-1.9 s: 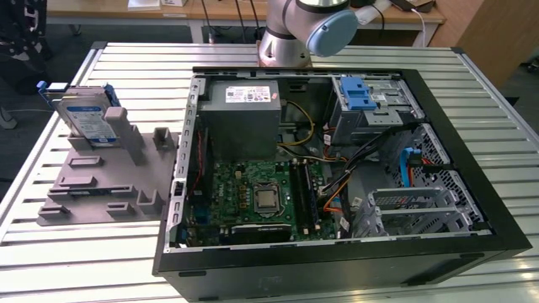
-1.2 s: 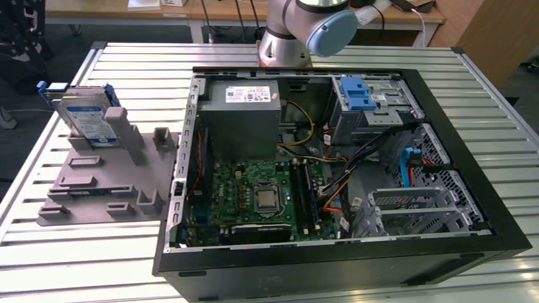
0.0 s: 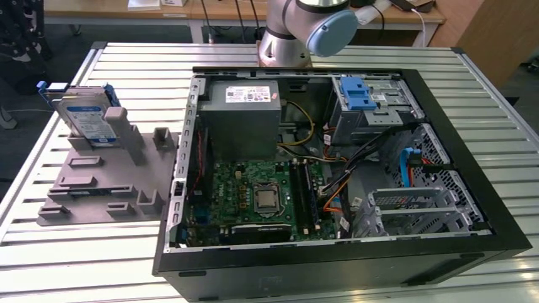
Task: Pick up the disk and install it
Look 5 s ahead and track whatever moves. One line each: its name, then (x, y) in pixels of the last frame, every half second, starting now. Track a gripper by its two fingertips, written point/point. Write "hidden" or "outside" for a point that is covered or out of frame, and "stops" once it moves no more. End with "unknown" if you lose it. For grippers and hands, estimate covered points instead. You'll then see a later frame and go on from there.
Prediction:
gripper: (42, 72)/(42, 72) (44, 70)/(43, 71) (51, 66)/(41, 76) (54, 67)/(41, 81) (57, 70)/(42, 87) (58, 73)/(44, 89) (58, 73)/(44, 90) (60, 76)/(46, 92) (61, 78)/(48, 94) stops

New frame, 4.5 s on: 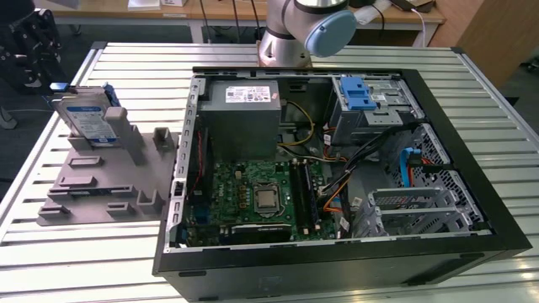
gripper: (62, 79)/(49, 96) (62, 81)/(50, 97) (63, 83)/(52, 99) (65, 85)/(53, 101) (67, 86)/(56, 102) (68, 89)/(57, 105) (69, 90)/(58, 107) (69, 91)/(59, 107) (69, 92)/(58, 109) (70, 94)/(60, 111) (72, 96)/(62, 112)

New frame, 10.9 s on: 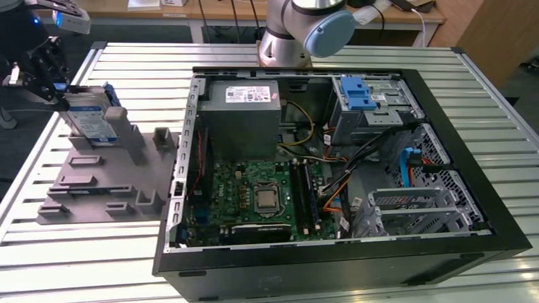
gripper: (70, 101)/(64, 111) (70, 101)/(64, 111) (71, 99)/(63, 112) (71, 99)/(63, 112) (70, 101)/(65, 111) (70, 101)/(65, 111) (70, 100)/(64, 110) (68, 98)/(63, 108) (67, 96)/(61, 106) (65, 94)/(59, 104) (64, 91)/(58, 101)

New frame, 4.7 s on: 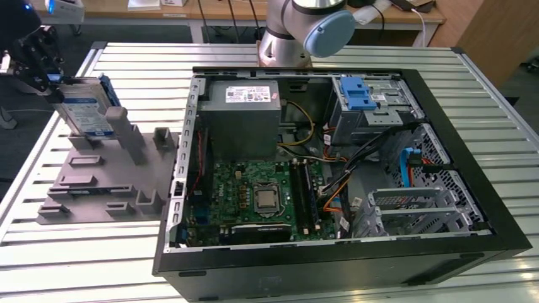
hard disk in blue caddy: (83, 108) (83, 106) (82, 104) (81, 102) (81, 102) (81, 102) (80, 101) (80, 100) (79, 99) stops
gripper: (65, 93)/(58, 103) (63, 90)/(57, 100) (61, 87)/(55, 97) (60, 86)/(54, 96) (60, 85)/(53, 96) (60, 85)/(53, 95) (59, 85)/(53, 95) (58, 83)/(52, 93) (58, 82)/(51, 92) stops

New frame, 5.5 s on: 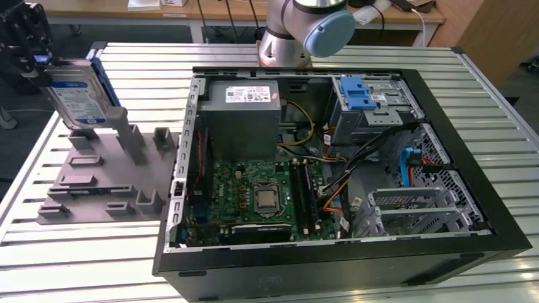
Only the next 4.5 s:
hard disk in blue caddy: (77, 94) (76, 92) (75, 90) (74, 88) (73, 85) (72, 82) (72, 81) (70, 78) (69, 76) (68, 73)
gripper: (54, 76)/(47, 86) (52, 74)/(45, 84) (50, 71)/(43, 81) (48, 68)/(41, 78) (47, 66)/(39, 76) (45, 63)/(38, 73) (44, 61)/(36, 71) (42, 58)/(34, 68) (40, 56)/(32, 66) (39, 53)/(31, 63)

